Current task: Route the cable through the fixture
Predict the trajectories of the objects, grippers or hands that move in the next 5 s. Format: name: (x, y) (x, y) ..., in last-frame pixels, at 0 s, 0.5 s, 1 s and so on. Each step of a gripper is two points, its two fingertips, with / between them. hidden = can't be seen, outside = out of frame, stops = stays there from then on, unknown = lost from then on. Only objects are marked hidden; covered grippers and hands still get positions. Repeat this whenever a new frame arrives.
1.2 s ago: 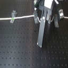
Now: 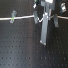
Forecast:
white cable: (36, 16) (36, 17) (36, 17) (36, 17) (36, 16) (37, 17) (37, 17) (37, 17) (37, 16) (37, 16) (37, 15)
robot gripper: (49, 20)/(50, 19) (52, 16)/(52, 15) (52, 15)/(53, 14) (51, 18)/(52, 17) (50, 20)/(51, 19) (49, 21)/(51, 20) (49, 21)/(51, 21) (49, 21)/(51, 21) (49, 21)/(51, 21) (50, 19)/(52, 19) (50, 18)/(52, 18)

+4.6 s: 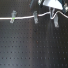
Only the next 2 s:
robot gripper: (51, 19)/(52, 19) (50, 18)/(51, 18) (49, 18)/(50, 18) stops

